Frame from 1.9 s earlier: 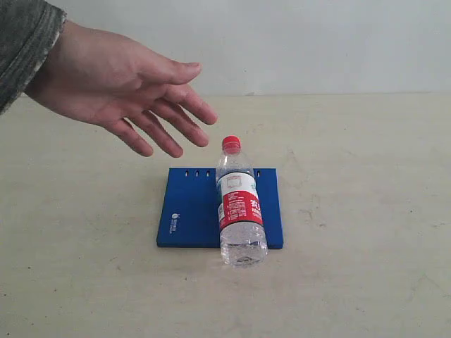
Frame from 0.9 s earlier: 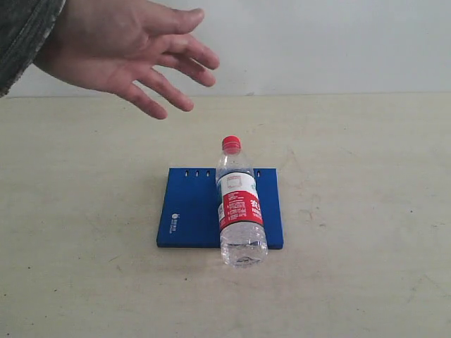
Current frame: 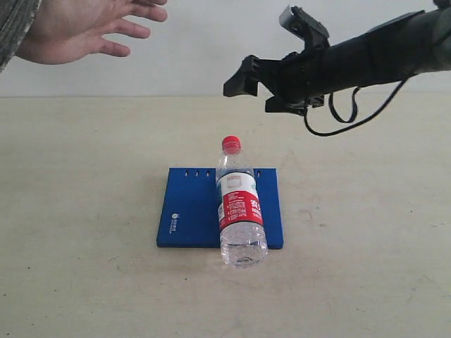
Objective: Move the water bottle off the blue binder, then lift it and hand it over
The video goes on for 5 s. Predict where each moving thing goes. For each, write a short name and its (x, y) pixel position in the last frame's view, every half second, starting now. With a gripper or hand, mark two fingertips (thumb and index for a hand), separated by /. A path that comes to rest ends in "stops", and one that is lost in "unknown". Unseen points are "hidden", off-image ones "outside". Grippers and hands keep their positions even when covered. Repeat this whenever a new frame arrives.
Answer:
clear water bottle with red cap: (239, 204) (239, 204) (243, 201) (328, 131) (347, 120) (342, 120) stops
human hand: (144, 0)/(165, 1) (132, 0)/(152, 0) (132, 0)/(153, 1) (140, 0)/(162, 3) (145, 0)/(167, 10) (142, 0)/(164, 13) (108, 0)/(128, 4) (97, 0)/(117, 2) (103, 0)/(124, 3) (108, 0)/(129, 3) (124, 0)/(149, 1)
robot's left gripper: outside outside outside outside outside outside outside outside outside outside (20, 271)/(23, 270)
robot's right gripper: (226, 91)/(263, 106) (209, 150)/(243, 163) (219, 153)/(235, 159) (319, 75)/(333, 71) (346, 75)/(365, 68) outside (270, 75)/(293, 65) (219, 217)/(247, 193) (235, 311)/(254, 297) (208, 337)/(223, 322) (191, 244)/(218, 225)

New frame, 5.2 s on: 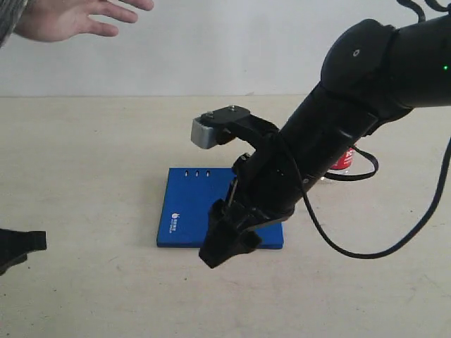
blue ring binder: (221, 208) (221, 208) (221, 208) (207, 211) (187, 216) (177, 223) (181, 223) (181, 223) (176, 248) (175, 260) (167, 264)
human hand: (134, 0)/(161, 0) (160, 0)/(184, 11) (154, 0)/(174, 18) (160, 0)/(176, 19) (160, 0)/(182, 18) (159, 0)/(180, 19) (154, 0)/(174, 21) (146, 0)/(167, 19) (140, 0)/(159, 21) (137, 0)/(156, 24) (135, 0)/(154, 25)
robot's left gripper: (21, 252)/(24, 251) (53, 242)/(77, 237) (79, 228)/(115, 215) (115, 219)/(145, 210) (128, 216)/(156, 209) (124, 210)/(153, 203) (93, 225)/(124, 208) (102, 252)/(132, 231) (106, 250)/(135, 229) (88, 269)/(121, 248) (89, 282)/(121, 260)
robot's right gripper: (205, 257)/(233, 228) (231, 227)/(267, 211) (261, 199)/(301, 204) (248, 209)/(285, 211) (211, 214)/(242, 216) (205, 239)/(223, 241) (235, 178)/(237, 177) (218, 167)/(218, 167) (191, 228)/(191, 228) (211, 223)/(228, 215) (210, 228)/(234, 220)

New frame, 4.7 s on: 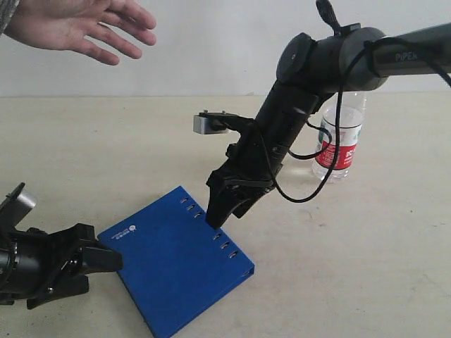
blue ring binder: (175, 260) (162, 267) (155, 272) (154, 272) (143, 277) (136, 279) (135, 280) (136, 280) (150, 271) (153, 263) (152, 257)
human hand: (135, 0)/(154, 25) (135, 0)/(154, 24) (135, 0)/(154, 23) (144, 0)/(164, 16) (150, 0)/(172, 10) (144, 0)/(166, 13) (143, 0)/(164, 15) (155, 0)/(177, 12) (149, 0)/(170, 17) (146, 0)/(166, 19) (144, 0)/(164, 19)
robot's left gripper: (89, 283)/(121, 261) (89, 282)/(121, 259) (92, 269)/(123, 248) (76, 273)/(110, 249) (127, 249)/(149, 229) (82, 282)/(114, 256) (54, 286)/(90, 264) (79, 301)/(113, 279) (146, 273)/(162, 250) (153, 254)/(163, 237) (143, 284)/(144, 283)
robot's right gripper: (211, 224)/(233, 214) (200, 234)/(224, 228) (156, 205)/(174, 209) (195, 227)/(211, 226) (164, 235)/(178, 239) (176, 245)/(189, 246) (174, 249)/(198, 248) (167, 243)/(193, 243) (173, 229)/(199, 230) (164, 235)/(190, 237) (183, 187)/(207, 188)

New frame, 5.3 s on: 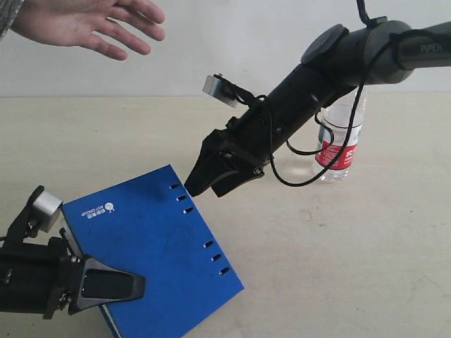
blue ring binder: (150, 256) (150, 254) (160, 251) (170, 248) (183, 234) (211, 190) (228, 219) (199, 122) (187, 101) (178, 73) (162, 60)
human hand: (143, 0)/(163, 19) (143, 0)/(161, 27) (145, 1)/(160, 30) (146, 1)/(158, 33) (149, 2)/(157, 35) (154, 4)/(163, 35) (151, 13)/(175, 31) (151, 94)/(195, 48) (164, 77)/(185, 30) (156, 47)/(173, 7) (151, 18)/(137, 28)
robot's left gripper: (143, 289)/(145, 288) (142, 294)/(143, 294) (133, 300)/(136, 300) (104, 295)/(125, 296) (14, 174)/(17, 174) outside outside outside outside stops
robot's right gripper: (189, 190)/(213, 191) (190, 210)/(208, 205) (145, 237)/(155, 228) (158, 235)/(166, 228) (177, 220)/(183, 215) (208, 152)/(214, 144) (227, 205)/(237, 189) (196, 99)/(208, 89) (183, 79)/(205, 64) (192, 10)/outside outside

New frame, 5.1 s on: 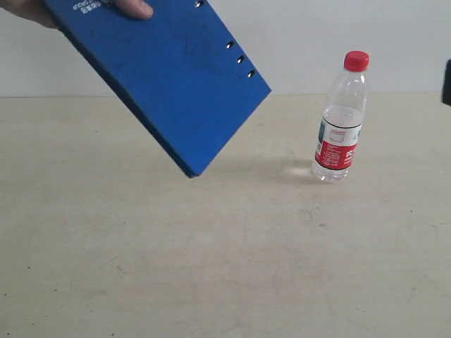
blue ring binder: (159, 58) (173, 67) (186, 93) (154, 162) (125, 161) (122, 162) (138, 179) (137, 177) (130, 167) (124, 159) (144, 163)
human hand: (150, 13)/(130, 32) (154, 17)/(137, 43) (161, 51)/(147, 80) (123, 127)/(117, 165) (81, 127)/(78, 167) (73, 124)/(68, 167) (96, 139)/(85, 186) (98, 127)/(94, 186) (90, 117)/(90, 176) (87, 113)/(88, 167) (114, 124)/(109, 171)
robot's right gripper: (437, 78)/(437, 78) outside outside (373, 168)/(373, 168) (367, 288)/(367, 288) (407, 240)/(407, 240) outside outside (351, 192)/(351, 192) (431, 167)/(431, 167) outside

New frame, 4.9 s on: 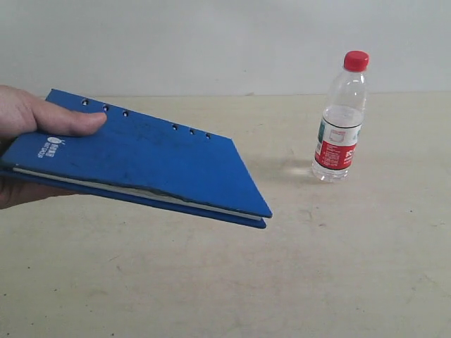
blue ring binder: (137, 158) (171, 183) (201, 158) (211, 171) (212, 177) (209, 179) (206, 178) (199, 179) stops
human hand: (105, 118)/(102, 168) (151, 147)/(137, 187) (182, 120)/(166, 162) (191, 130)/(173, 173) (193, 135)/(175, 179) (191, 137)/(173, 180) (189, 137)/(171, 180) (183, 139)/(165, 182) (181, 139)/(163, 182) stops

